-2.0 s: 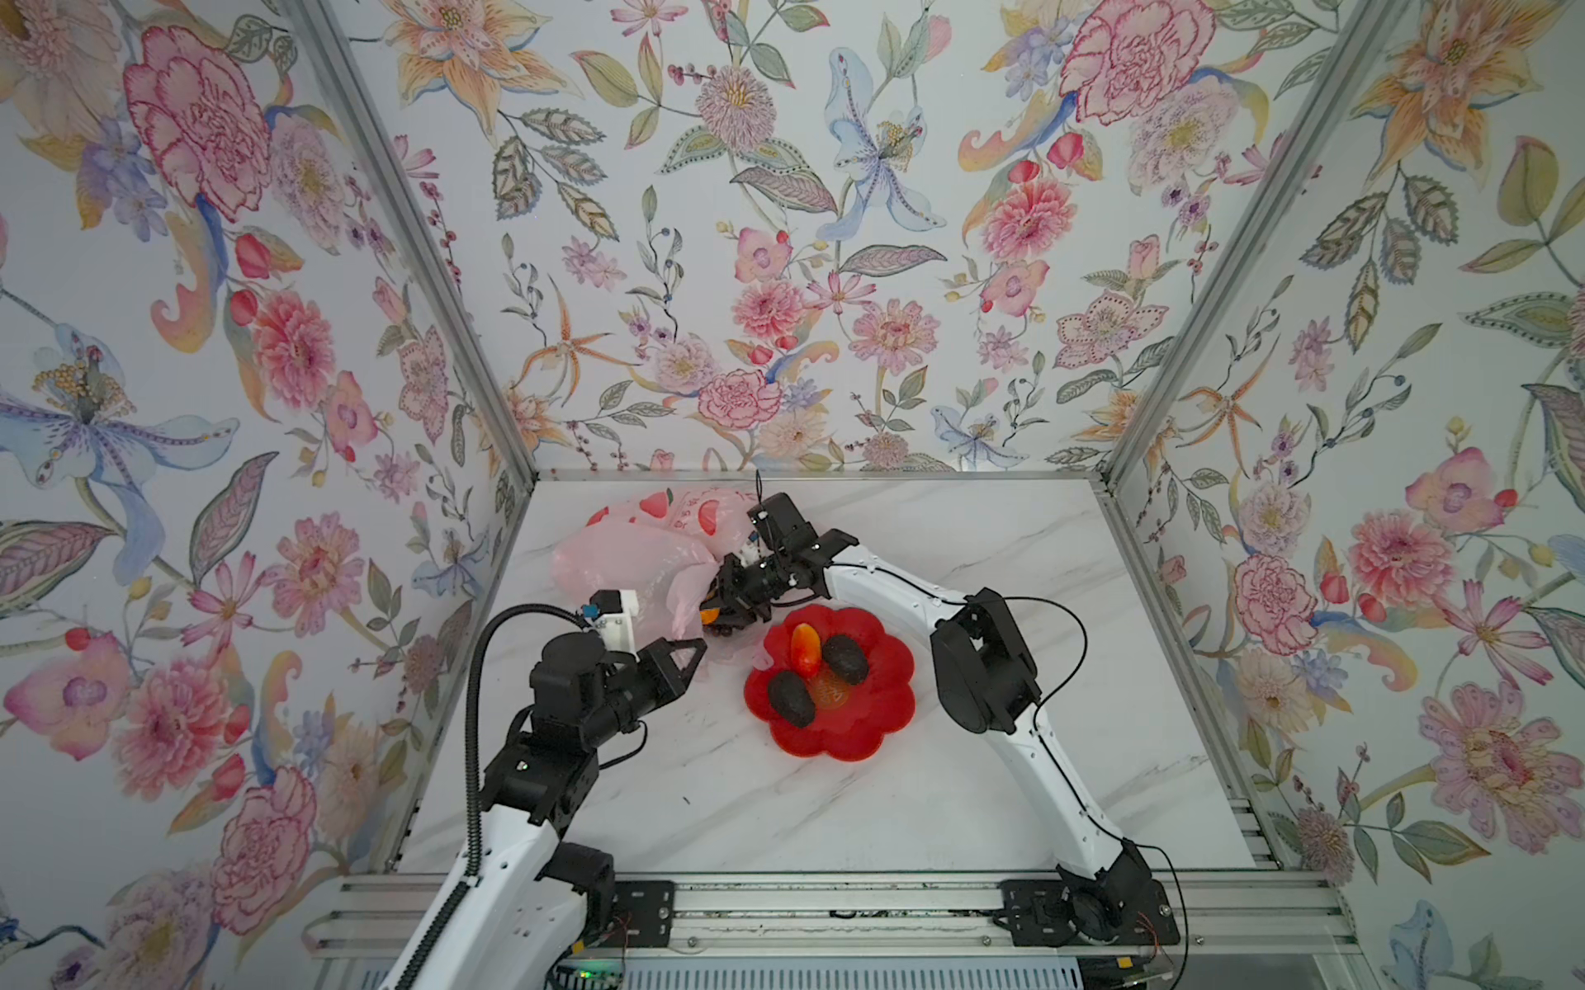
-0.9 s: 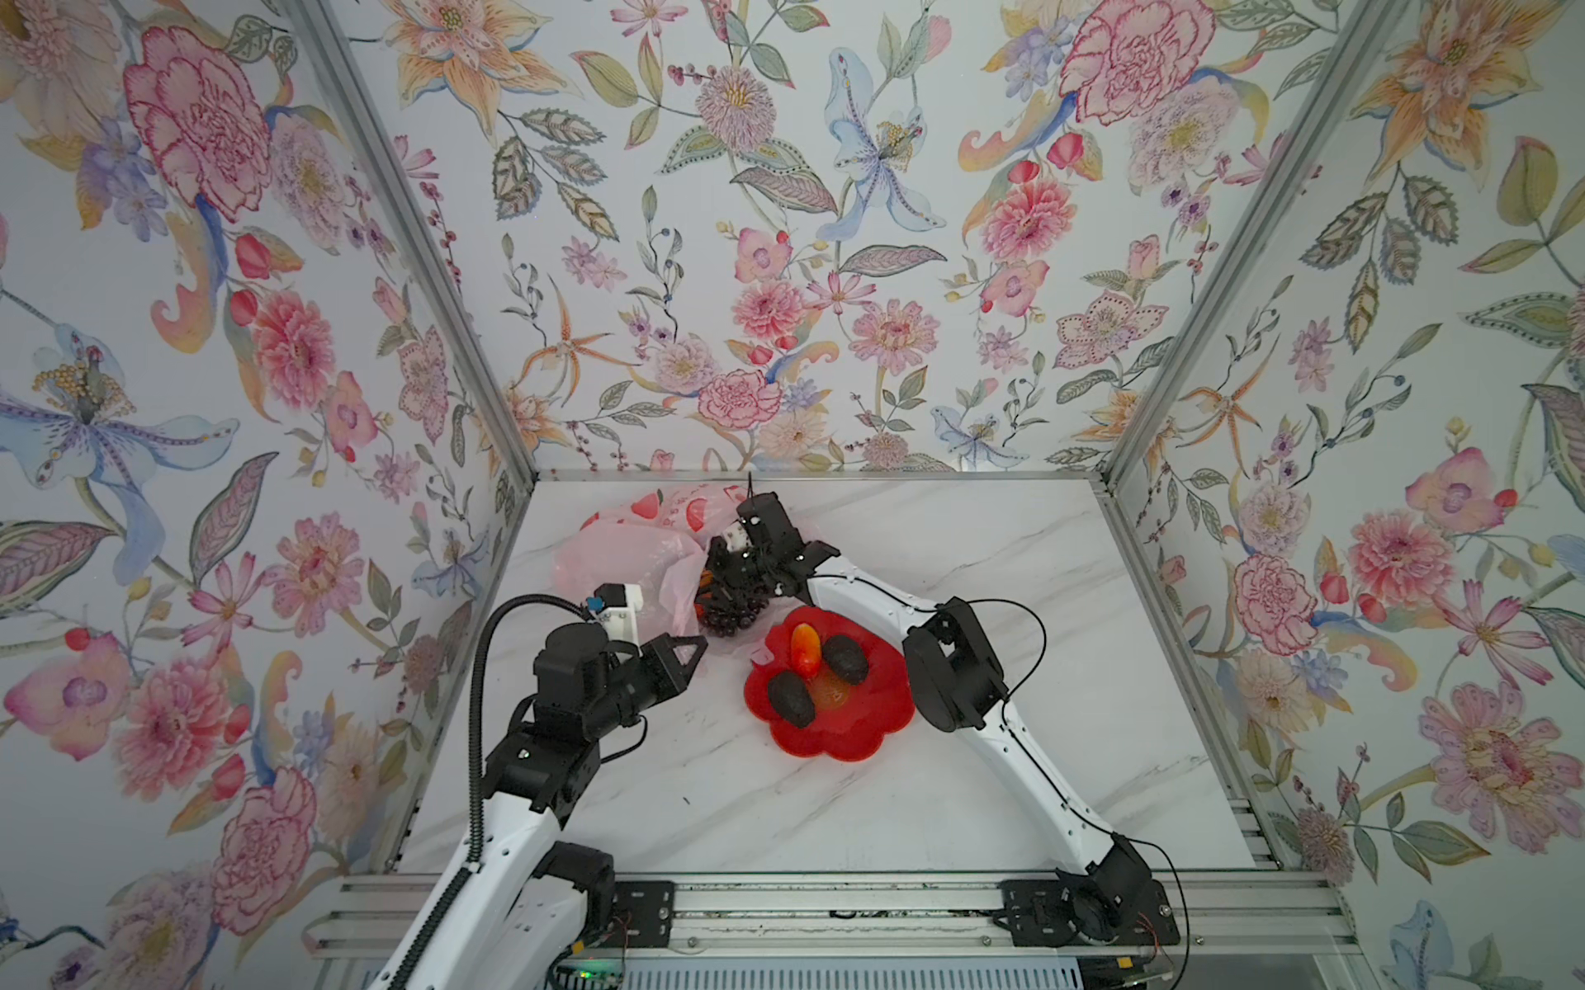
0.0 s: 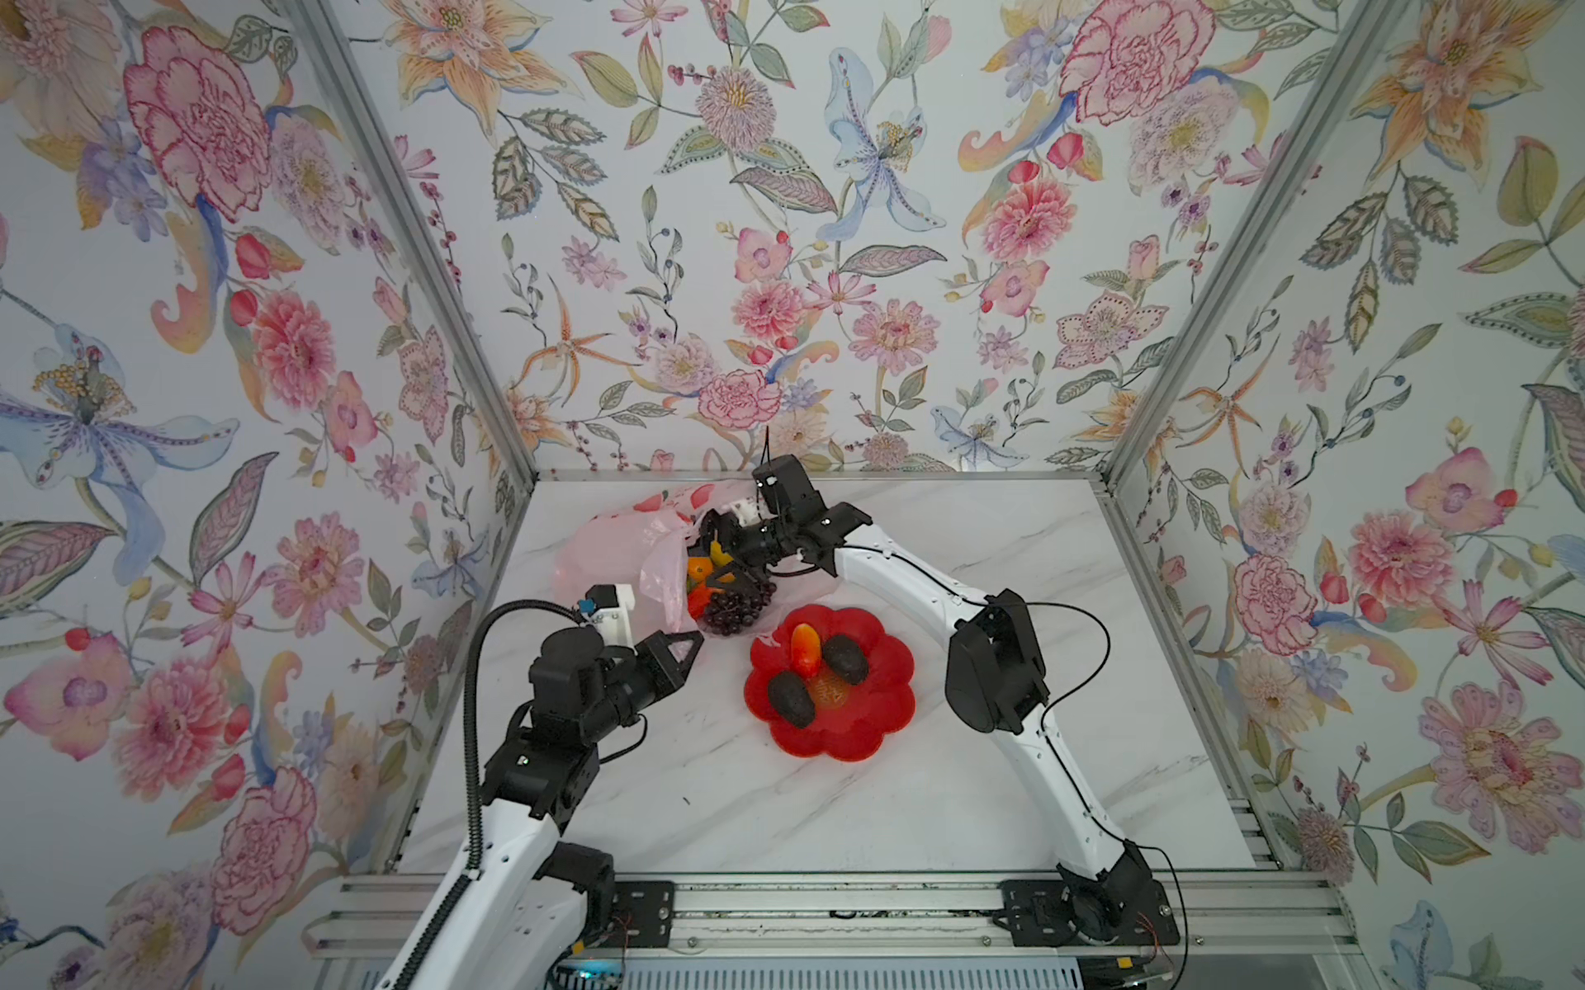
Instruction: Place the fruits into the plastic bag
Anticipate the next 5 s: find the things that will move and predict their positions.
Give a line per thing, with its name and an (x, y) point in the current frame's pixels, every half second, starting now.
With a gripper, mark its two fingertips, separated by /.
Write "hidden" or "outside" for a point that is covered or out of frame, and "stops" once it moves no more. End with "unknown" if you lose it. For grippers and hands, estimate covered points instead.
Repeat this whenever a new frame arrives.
robot's right gripper: (669, 551)/(705, 581) (681, 563)/(720, 587) (729, 559)/(779, 550) (852, 576)/(906, 573) (877, 632)/(935, 619) (839, 682)/(890, 650) (836, 691)/(883, 658) (825, 684)/(868, 654) (825, 682)/(865, 656) (829, 679)/(861, 657) (833, 669)/(858, 653)

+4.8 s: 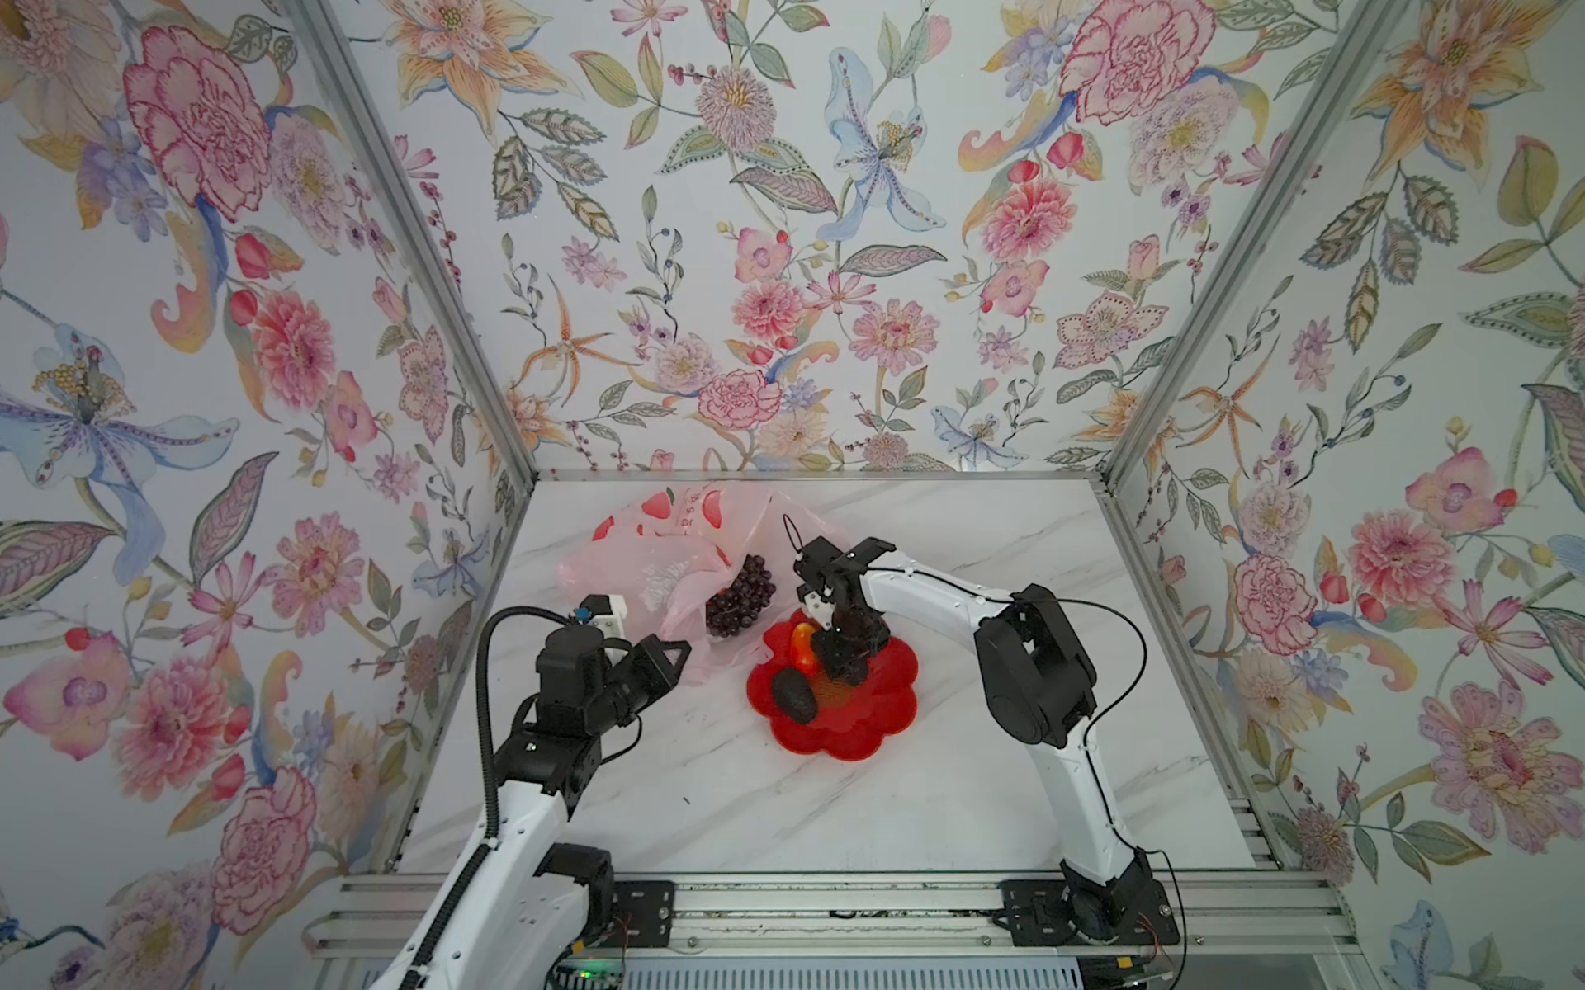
dark avocado: (844, 658) (846, 651) (847, 640) (844, 602) (852, 562) (841, 547) (809, 575) (761, 607) (723, 611) (732, 583) (738, 564)
robot's right gripper: (832, 676)/(859, 659) (833, 666)/(859, 650) (833, 657)/(860, 643) (822, 612)/(851, 602) (832, 566)/(864, 563) (809, 536)/(840, 545) (805, 568)/(822, 594) (756, 594)/(768, 624) (707, 587)/(717, 619) (677, 548)/(684, 578) (720, 512)/(724, 541)

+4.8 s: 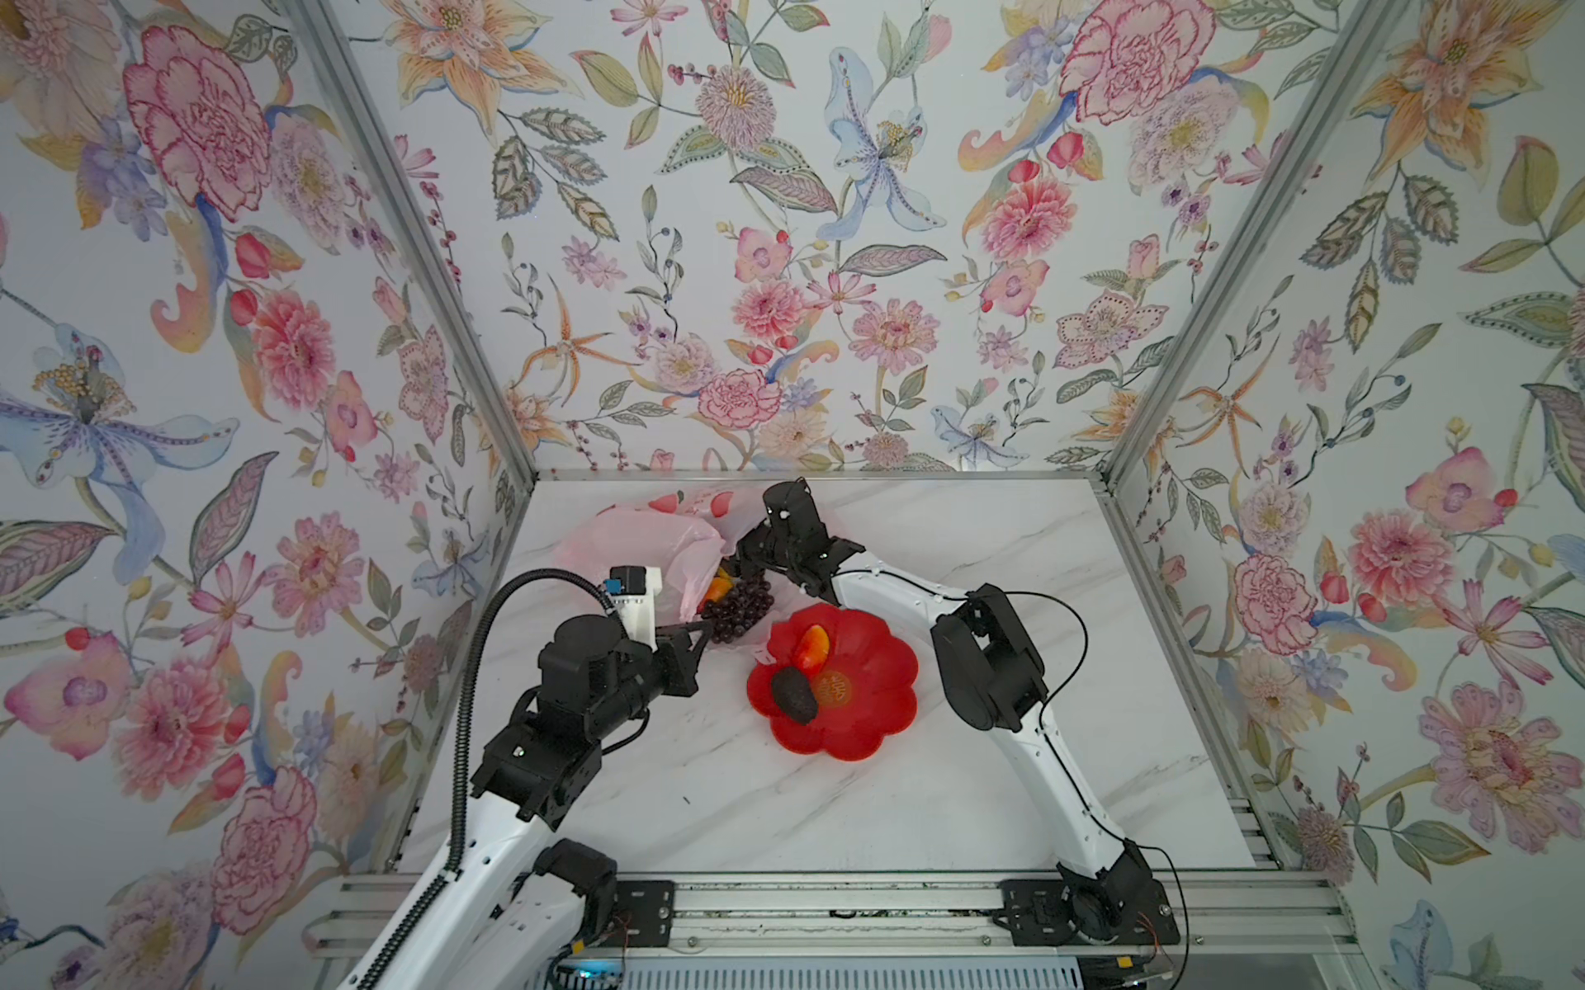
dark avocado: (738, 564) hidden hidden hidden (743, 572) (738, 574) hidden hidden (778, 572) stops
robot's left gripper: (710, 627)/(712, 627) (709, 630)/(710, 630) (709, 630)/(711, 630) (707, 630)/(709, 630) (695, 639)/(697, 638) (693, 641)/(695, 641) (693, 646)/(694, 646) (691, 650)/(693, 650) (658, 653)/(660, 653) (647, 649)/(649, 648) (652, 663)/(653, 662)
robot's right gripper: (704, 518)/(709, 548) (734, 509)/(737, 538) (739, 508)/(744, 549) (732, 511)/(739, 553) (688, 520)/(699, 564) (670, 575)/(701, 616) (721, 598)/(771, 623) (752, 613)/(812, 626) (782, 607)/(844, 615) (791, 565)/(851, 562) (769, 715)/(828, 675)

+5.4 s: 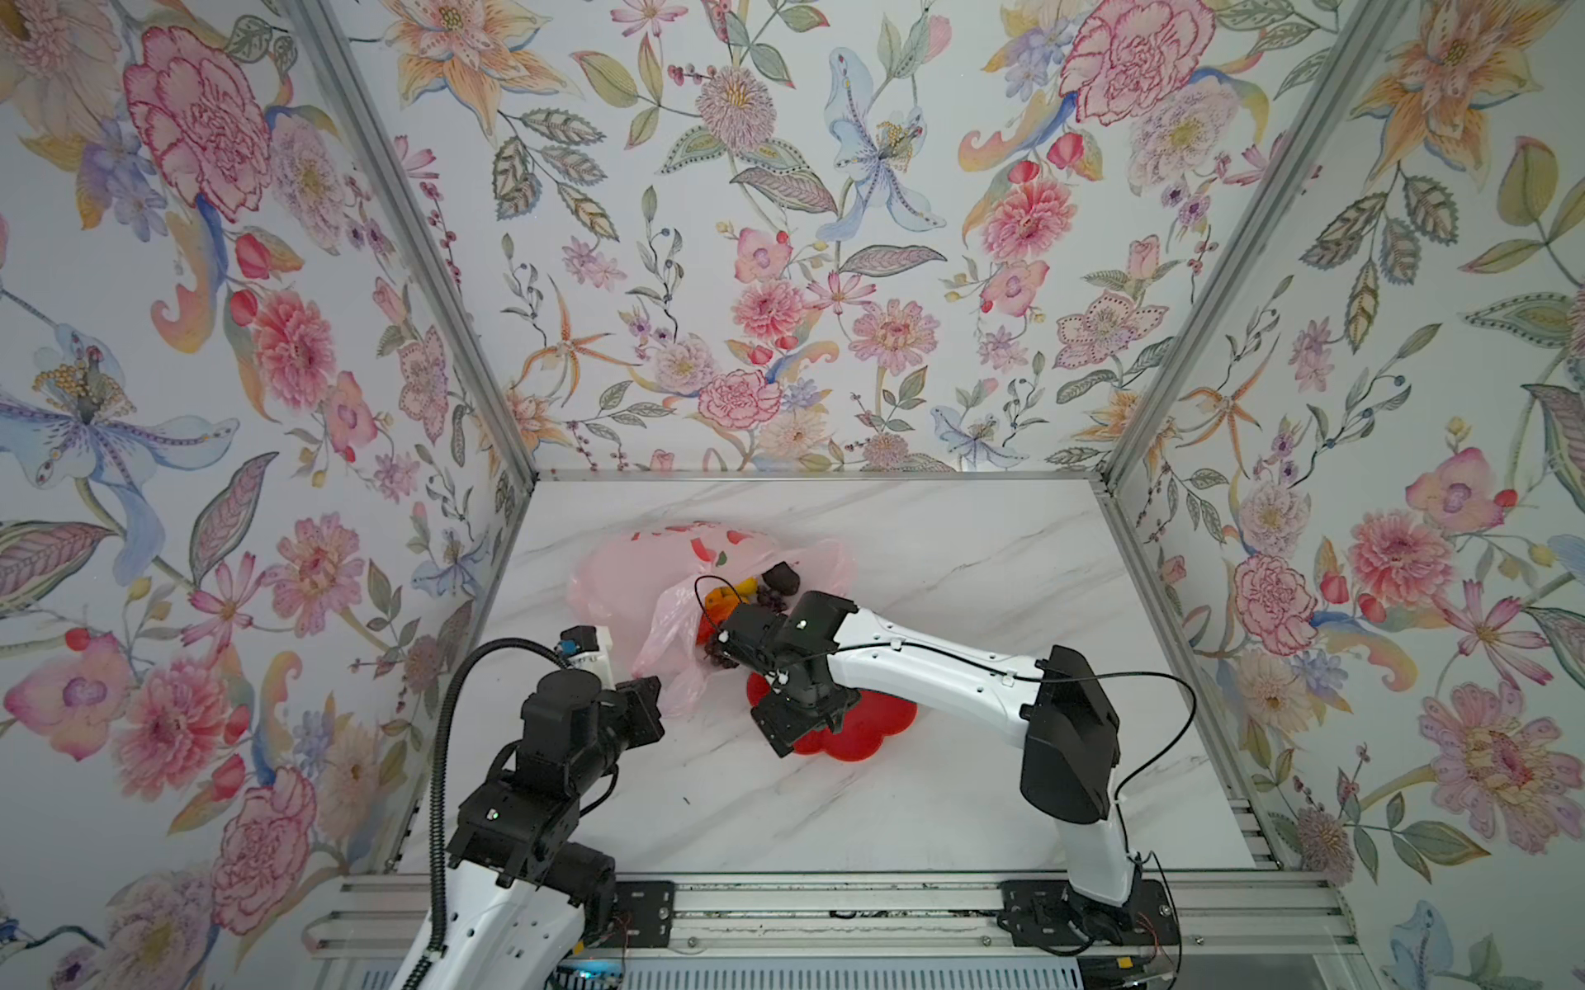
dark avocado: hidden (794, 696) (798, 700) (822, 700) (855, 692) (824, 690) (806, 699) (806, 711) (808, 708) (808, 673) (782, 627)
robot's right gripper: (782, 742)/(828, 710) (778, 714)/(817, 697) (779, 711)/(808, 700) (802, 719)/(831, 709) (847, 683)/(879, 680) (788, 655)/(817, 659) (782, 695)/(830, 703) (773, 703)/(830, 708) (789, 713)/(820, 714) (798, 659)/(827, 665) (767, 601)/(790, 617)

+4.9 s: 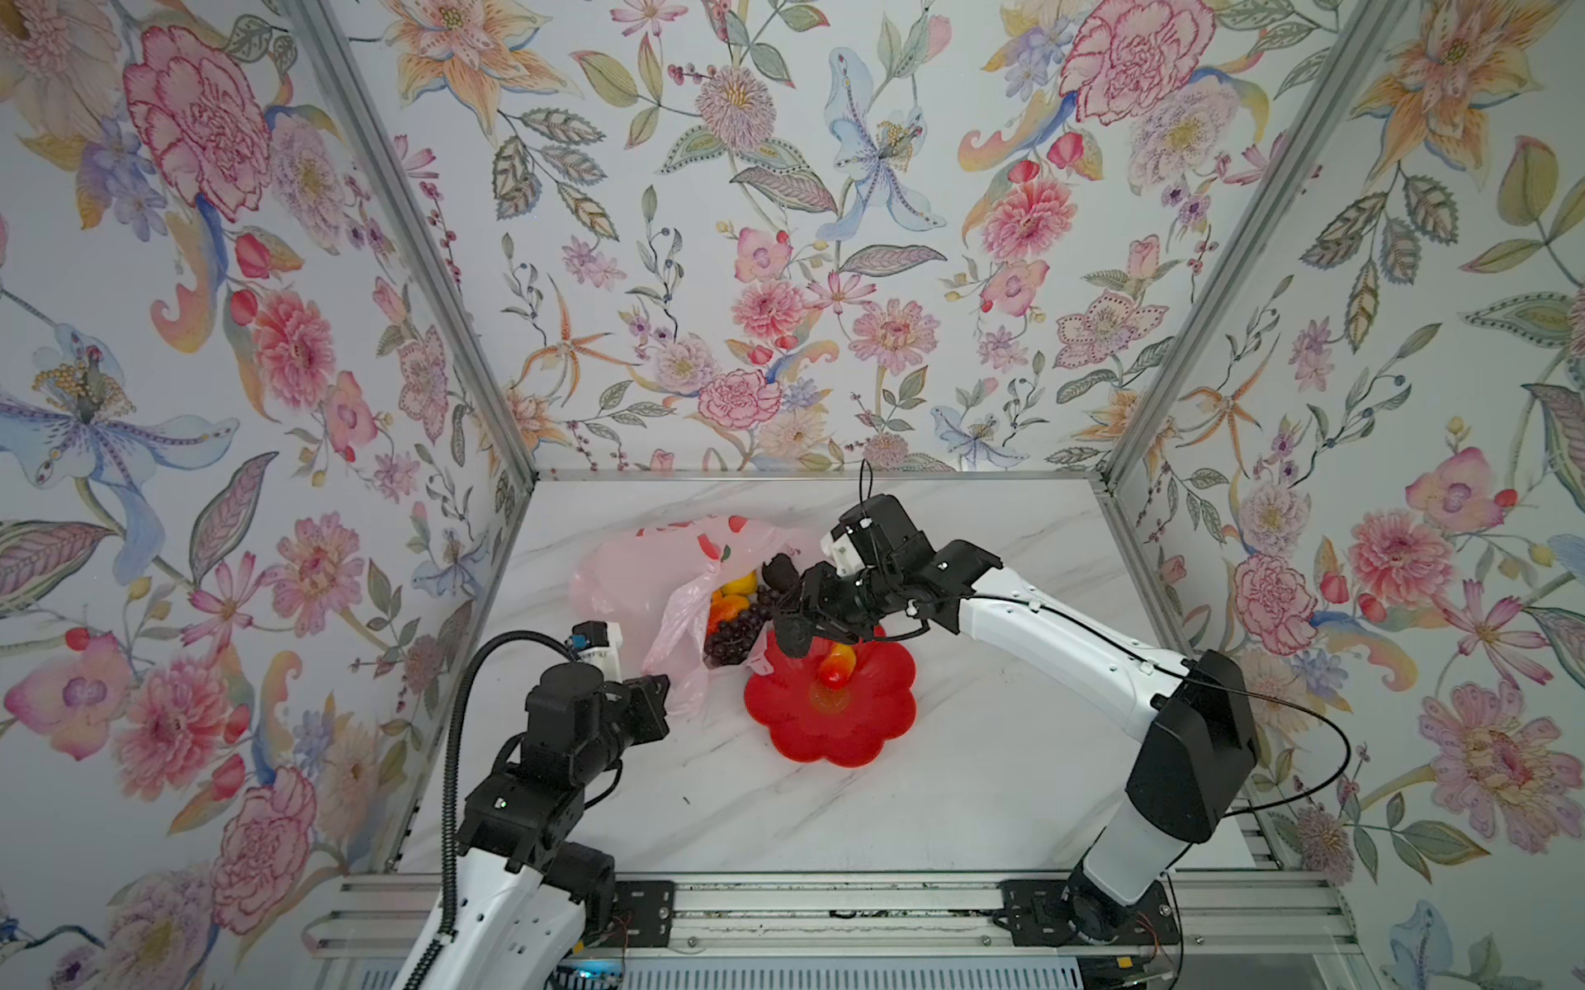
dark avocado: (792, 631) (738, 611) (736, 597) (734, 562) (735, 548) (737, 549) (738, 549) (738, 549) hidden hidden hidden
robot's right gripper: (777, 612)/(801, 626) (726, 591)/(744, 613) (690, 557)/(699, 582) (704, 519)/(708, 548) (703, 508)/(710, 551) (707, 513)/(713, 556) (707, 533)/(718, 579) (703, 548)/(727, 594) (710, 591)/(748, 628) (712, 619)/(760, 650) (727, 644)/(784, 664)

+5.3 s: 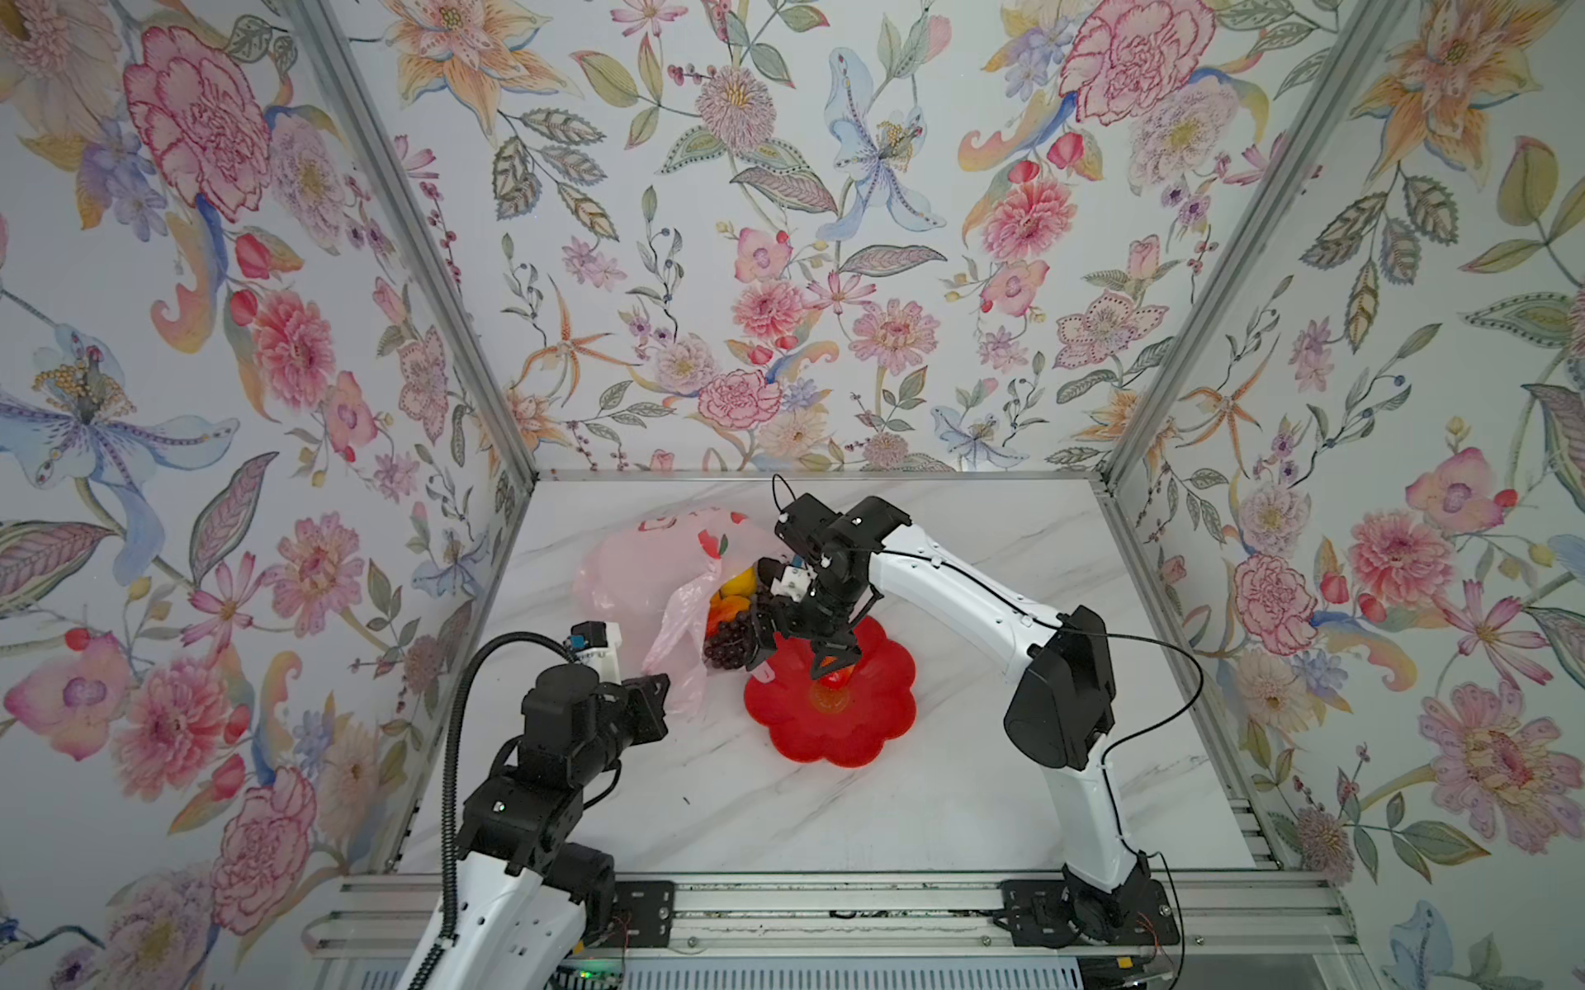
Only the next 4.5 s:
red-orange mango: (837, 663) (837, 663) (837, 663) (835, 665) (832, 669) (831, 672) (825, 677) (811, 667) (790, 634) (770, 619)
robot's right gripper: (749, 668)/(810, 676) (794, 678)/(858, 670) (804, 661)/(859, 658) (813, 664)/(861, 665) (817, 665)/(855, 668) (819, 663)/(847, 666) (811, 668)/(836, 672) (800, 653)/(825, 663) (783, 613)/(804, 629) (765, 599)/(783, 618)

